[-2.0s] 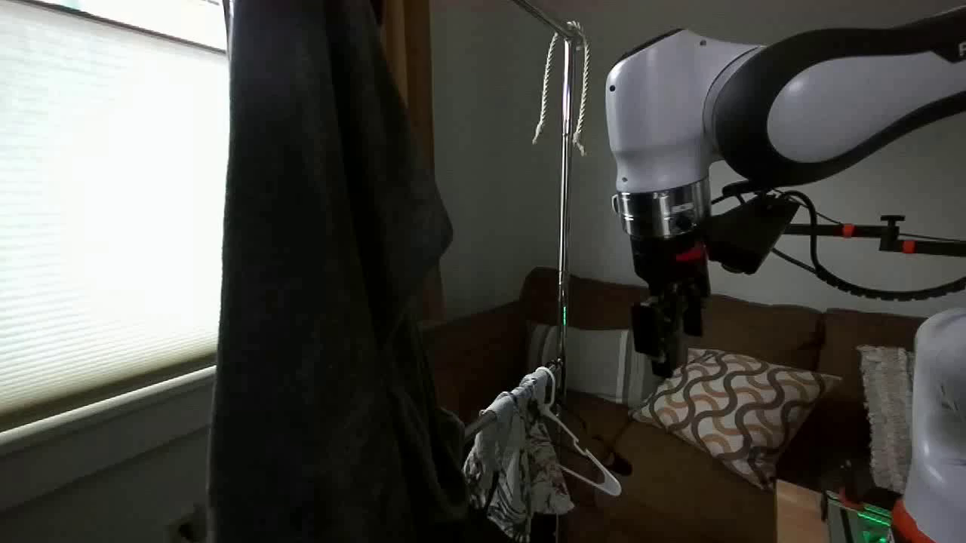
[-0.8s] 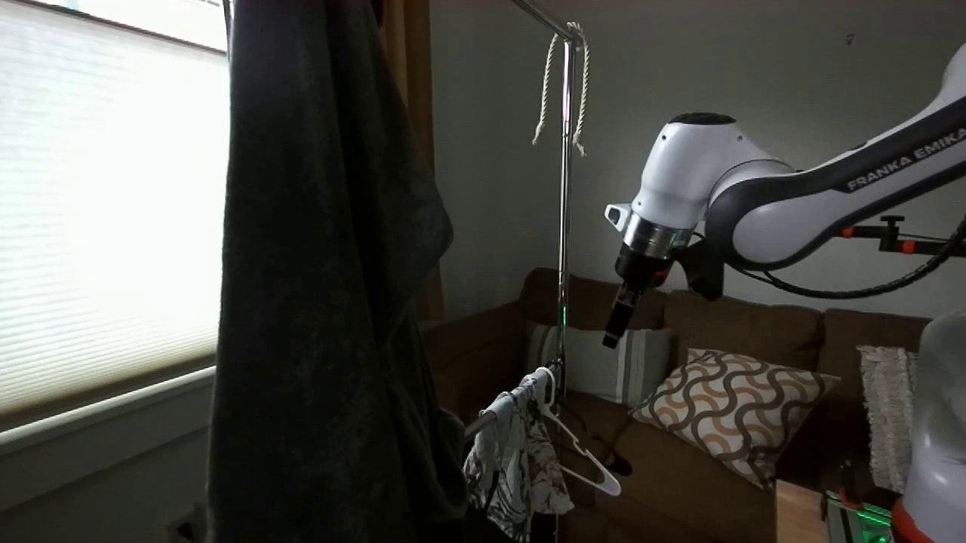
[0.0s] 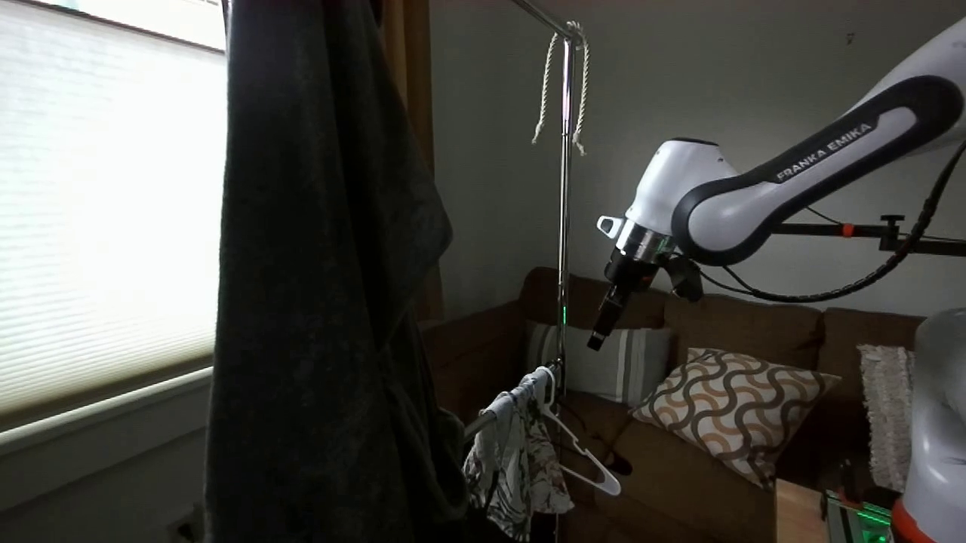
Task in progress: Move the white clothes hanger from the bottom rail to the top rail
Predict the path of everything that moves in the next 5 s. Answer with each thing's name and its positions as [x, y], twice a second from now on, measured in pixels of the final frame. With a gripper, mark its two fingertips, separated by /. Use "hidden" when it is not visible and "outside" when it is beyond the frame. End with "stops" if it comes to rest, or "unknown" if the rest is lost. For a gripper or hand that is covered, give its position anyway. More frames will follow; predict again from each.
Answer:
gripper: [602, 326]/[593, 347] [603, 414]/[595, 429] [629, 481]/[613, 492] [633, 486]/[609, 489] [667, 491]/[636, 498] [661, 481]/[629, 491] [631, 440]/[603, 457] [619, 466]/[598, 485] [635, 476]/[618, 497] [619, 476]/[609, 489] [607, 482]/[605, 483]

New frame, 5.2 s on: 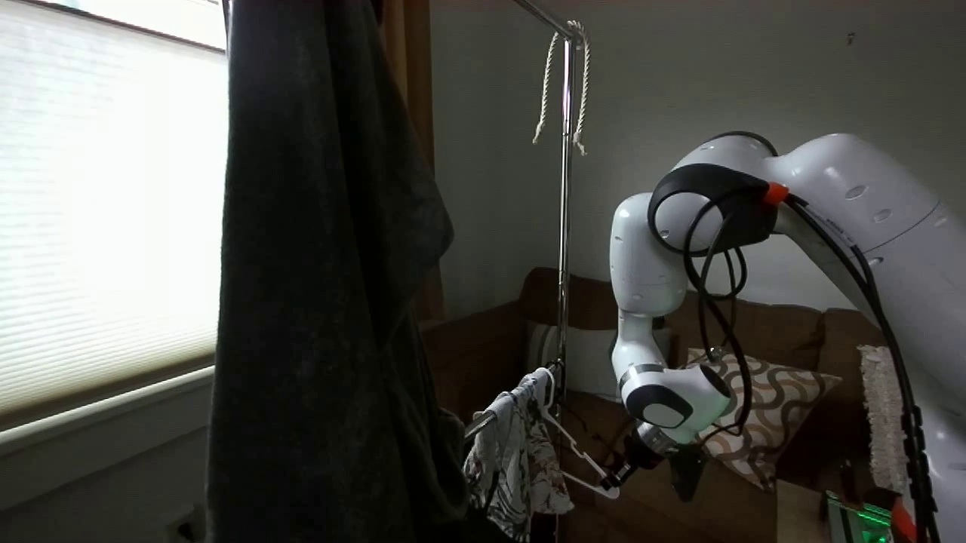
white clothes hanger: [554, 439] [574, 413] [584, 419] [599, 471] [601, 462] [590, 435] [580, 448] [587, 486] [586, 487] [579, 469] [587, 471]
gripper: [605, 484]/[604, 486] [633, 456]/[631, 457] [644, 461]/[643, 463] [673, 509]/[672, 512] [690, 520]/[689, 523] [663, 477]/[661, 479] [654, 480]/[653, 483] [676, 519]/[676, 523] [672, 480]/[672, 483] [671, 478]/[672, 481] [690, 473]/[691, 477]

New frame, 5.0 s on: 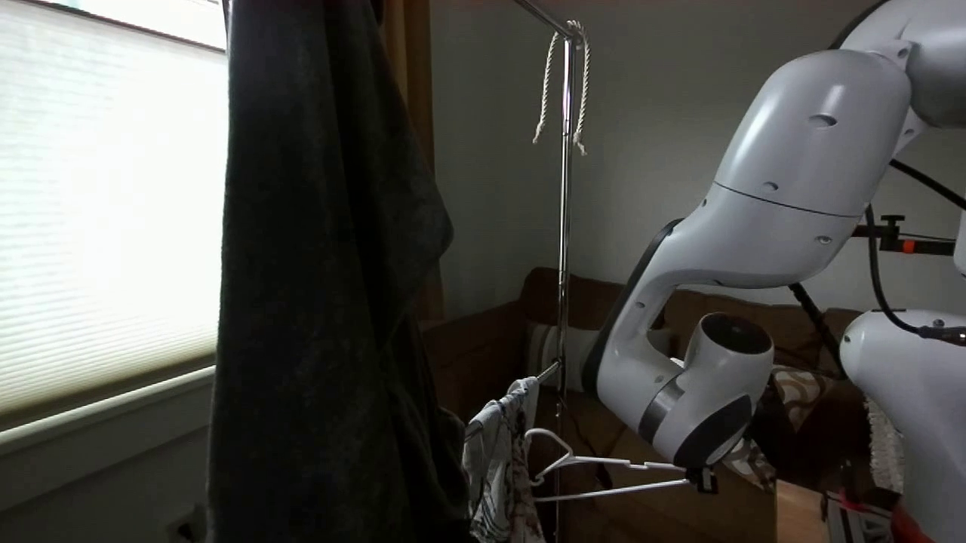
white clothes hanger: [587, 471] [570, 425] [561, 434] [553, 447] hidden hidden hidden hidden hidden [596, 519] [614, 470]
white floral cloth: [500, 469] [487, 461] [481, 463] [475, 465] [471, 470] [467, 475] stops
gripper: [690, 473]/[691, 477] [664, 464]/[663, 468] [660, 459]/[659, 463] [657, 465]/[658, 469] [652, 475]/[653, 479] [662, 541]/outside outside outside outside outside outside

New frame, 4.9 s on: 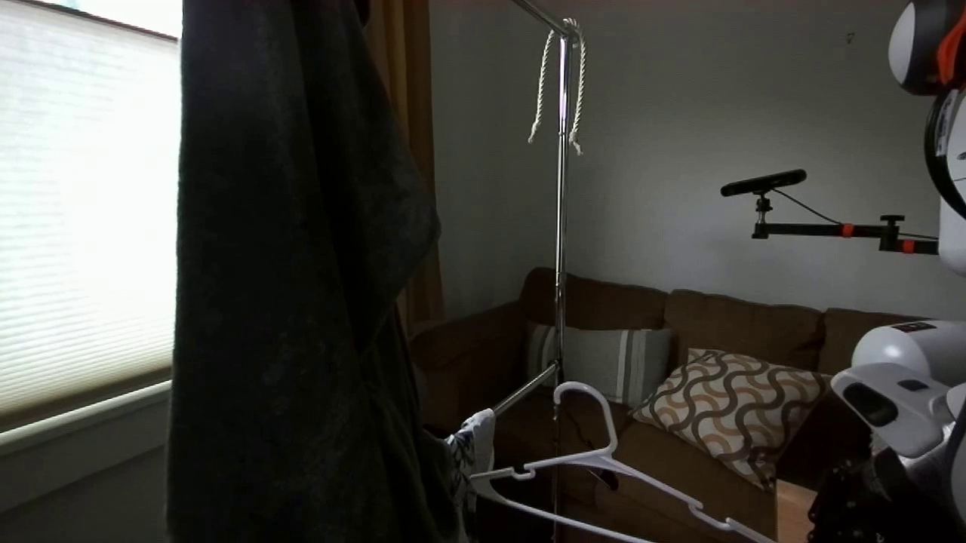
white clothes hanger: [619, 490] [597, 412] [565, 329] [559, 277] [571, 261] [583, 243] [582, 209] [570, 167] [561, 173] [544, 160] [518, 138]
gripper: outside [737, 484]/[736, 489] [675, 410]/[674, 415] [679, 353]/[679, 358] [690, 335]/[689, 339] [698, 297]/[698, 300] [688, 277]/[687, 279] [659, 207]/[658, 209] [645, 216]/[643, 217] [642, 214]/[641, 215] [606, 184]/[605, 186]

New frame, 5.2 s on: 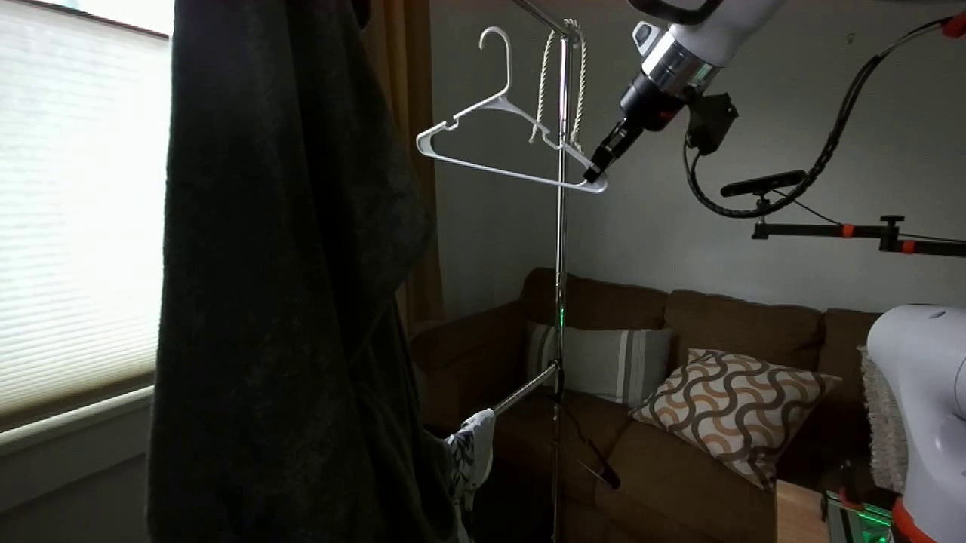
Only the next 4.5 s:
white clothes hanger: [507, 130] [481, 76] [455, 22] [441, 25] [432, 34] [431, 35] [421, 44] [421, 50] [445, 48] [462, 47]
gripper: [591, 176]/[589, 177] [574, 102]/[572, 105] [545, 73]/[544, 75] [521, 77]/[520, 78] [515, 112]/[514, 113] [515, 105]/[513, 106] [504, 107]/[502, 107] [492, 127]/[487, 126] [517, 57]/[499, 46] [540, 72]/[500, 57]

